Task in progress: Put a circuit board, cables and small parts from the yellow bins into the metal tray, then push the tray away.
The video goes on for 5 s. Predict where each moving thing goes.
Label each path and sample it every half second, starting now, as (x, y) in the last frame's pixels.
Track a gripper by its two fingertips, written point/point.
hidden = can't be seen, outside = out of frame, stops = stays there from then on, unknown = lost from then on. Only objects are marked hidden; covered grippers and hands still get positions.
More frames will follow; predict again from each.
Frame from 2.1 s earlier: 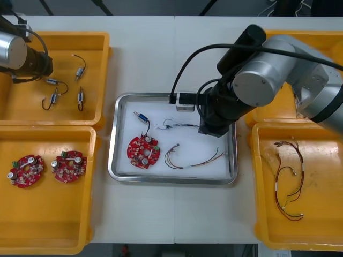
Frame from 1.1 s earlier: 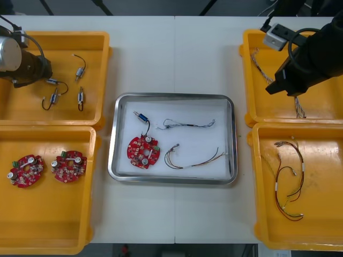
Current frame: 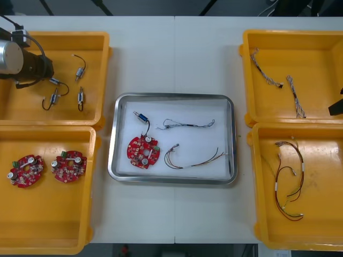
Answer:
small silver solenoid with black wire: hidden (39, 65) (27, 55) hidden hidden hidden hidden hidden hidden hidden hidden
left gripper: (49, 72)/(47, 76) (43, 63)/(41, 67) (31, 53)/(29, 57) (49, 59)/(47, 63) (68, 66)/(65, 69) (94, 79)/(91, 83) (126, 98)/(122, 101) (144, 110)/(140, 113) (154, 117)/(150, 119) (158, 118)/(153, 121) (160, 117)/(152, 122)
right gripper: (330, 111)/(341, 92) (331, 130)/(341, 111) (333, 134)/(342, 116) stops

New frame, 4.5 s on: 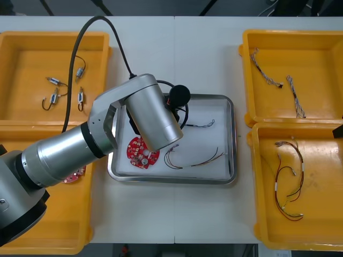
left gripper: (158, 118)/(153, 121) (160, 117)/(152, 122) (156, 107)/(145, 114) (126, 88)/(115, 97) (64, 92)/(58, 102) (29, 108)/(27, 118) (21, 130)/(20, 140) (19, 141)/(19, 150) (20, 141)/(19, 150) (21, 142)/(20, 151) (23, 142)/(21, 152)
right gripper: (333, 134)/(342, 116) (333, 134)/(342, 116) (333, 134)/(342, 116) (333, 134)/(342, 116) (332, 134)/(341, 116) (305, 130)/(312, 111) (261, 131)/(266, 113) (220, 146)/(224, 129) (194, 165)/(198, 149) (190, 174)/(192, 160) (186, 183)/(187, 171)

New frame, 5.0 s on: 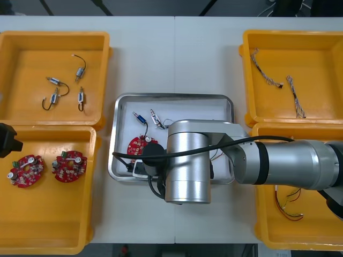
metal tray: (173, 139) (174, 136) (176, 132) (179, 116) (180, 97) (178, 83) (177, 69) (175, 56) (169, 49) (168, 46) (168, 45)
red circuit board: (143, 152) (145, 147) (146, 140) (151, 124) (151, 109) (150, 95) (149, 80) (148, 67) (143, 61) (142, 57) (143, 57)
small blue solenoid with black wire: (141, 121) (145, 117) (149, 112) (152, 99) (150, 85) (150, 71) (150, 56) (148, 44) (143, 39) (141, 35) (142, 35)
small silver solenoid with black wire: (157, 120) (164, 117) (170, 111) (173, 97) (170, 82) (169, 69) (169, 55) (168, 43) (162, 37) (160, 34) (160, 33)
black and white cable: (186, 124) (188, 124) (191, 121) (193, 105) (191, 87) (190, 74) (189, 61) (187, 48) (182, 42) (180, 37) (180, 37)
red, black and yellow cable: (192, 158) (193, 157) (194, 153) (197, 135) (198, 117) hidden hidden hidden (184, 64) stops
right gripper: (186, 183)/(187, 171) (186, 182)/(186, 174) (186, 178)/(187, 174) (191, 158)/(191, 154) (190, 135)/(190, 131) (186, 121)/(187, 117) (183, 106)/(184, 103) (180, 93)/(180, 89) (174, 84)/(175, 80) (172, 80)/(173, 76) (172, 82)/(173, 72)

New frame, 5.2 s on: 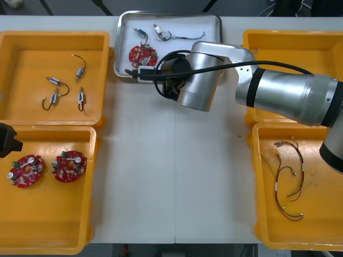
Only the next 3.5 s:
right gripper: (171, 84)/(174, 70) (179, 90)/(182, 75) (205, 101)/(211, 85) (247, 108)/(255, 91) (293, 114)/(303, 96) (330, 120)/(341, 102) (334, 127)/(342, 108) (334, 132)/(342, 113)

